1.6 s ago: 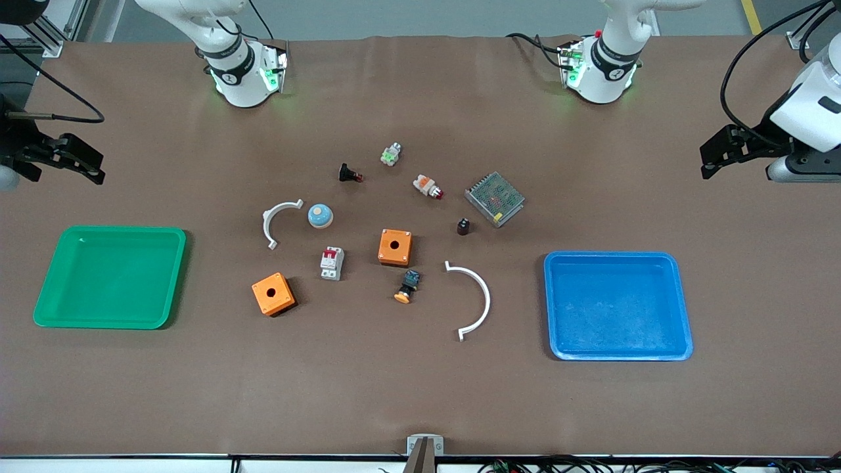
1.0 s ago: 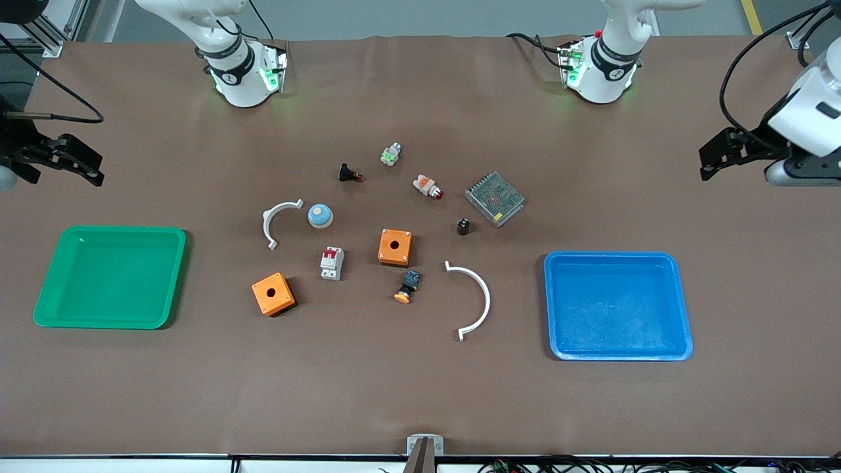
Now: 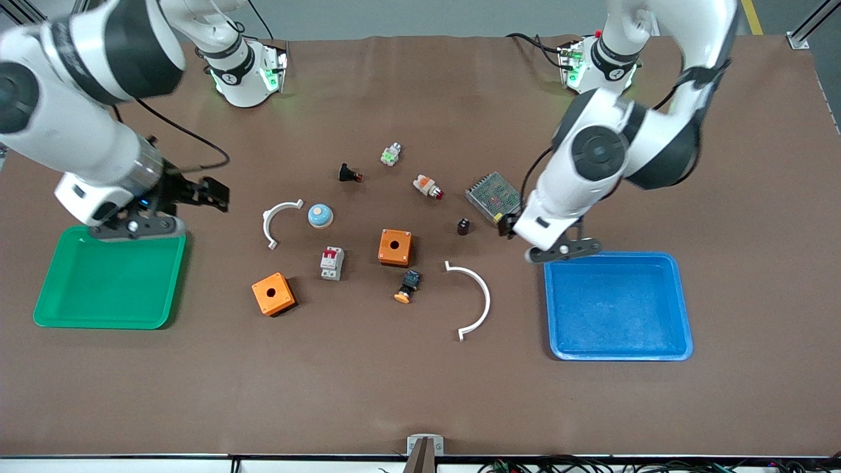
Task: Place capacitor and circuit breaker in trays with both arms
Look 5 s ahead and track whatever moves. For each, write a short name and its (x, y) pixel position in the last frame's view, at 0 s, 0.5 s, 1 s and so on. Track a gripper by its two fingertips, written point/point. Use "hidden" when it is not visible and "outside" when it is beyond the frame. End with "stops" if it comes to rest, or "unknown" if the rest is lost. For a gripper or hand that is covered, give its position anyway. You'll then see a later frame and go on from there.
small black capacitor: (464, 226) hidden hidden hidden hidden hidden (485, 267) (533, 287) (571, 294) (593, 298) (591, 298)
white and red circuit breaker: (332, 263) (332, 263) (332, 263) (332, 263) (332, 263) (332, 263) (332, 263) (328, 262) (272, 254) (171, 263) (103, 265)
robot's left gripper: (513, 234)/(554, 229) (466, 247)/(498, 239) (452, 229)/(477, 221) (456, 228)/(478, 220) (459, 228)/(473, 223) (461, 236)/(472, 232) (490, 273)/(502, 267) (537, 294)/(549, 288) (574, 300)/(587, 295) (593, 301)/(606, 297) (591, 299)/(603, 295)
robot's right gripper: (175, 209)/(222, 205) (233, 230)/(276, 230) (268, 242)/(308, 244) (288, 251)/(325, 255) (302, 258)/(338, 261) (312, 262)/(346, 265) (320, 264)/(340, 265) (322, 263)/(336, 264) (266, 252)/(282, 256) (156, 266)/(172, 268) (84, 266)/(100, 267)

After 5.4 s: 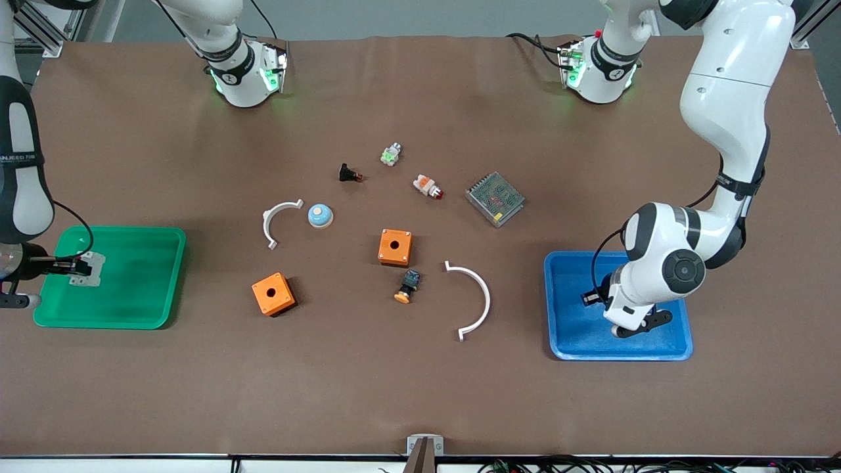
small black capacitor: (589, 298) (599, 303) (606, 298) stops
white and red circuit breaker: (87, 269) (101, 282) stops
robot's left gripper: (589, 298)/(601, 294) (599, 307)/(616, 301) (622, 304)/(662, 293) (671, 246)/(724, 240) (718, 188)/(780, 186) (729, 163)/(790, 163) (729, 162)/(790, 162) (735, 162)/(796, 162) stops
robot's right gripper: (72, 271)/(88, 272) (87, 284)/(102, 284) (89, 285)/(104, 285) (64, 274)/(100, 274) (64, 240)/(110, 241) (95, 222)/(144, 224) (96, 193)/(146, 196) (96, 170)/(146, 172) (85, 167)/(137, 170) (48, 173)/(103, 178) (54, 180)/(107, 187)

